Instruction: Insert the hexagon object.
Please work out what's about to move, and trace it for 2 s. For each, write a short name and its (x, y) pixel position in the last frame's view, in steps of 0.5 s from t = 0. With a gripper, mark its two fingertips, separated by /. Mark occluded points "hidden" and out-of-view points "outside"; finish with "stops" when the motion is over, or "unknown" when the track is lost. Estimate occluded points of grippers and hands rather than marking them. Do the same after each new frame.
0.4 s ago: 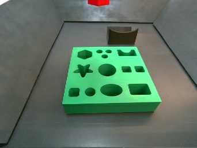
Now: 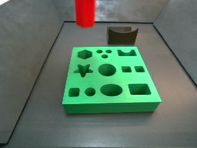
red hexagonal peg: (85, 6) (85, 25) (85, 40) (80, 40) (85, 44)
robot gripper: outside (74, 19)/(93, 21) (75, 36)/(94, 37) (70, 36)/(88, 36) (75, 41)/(94, 40)

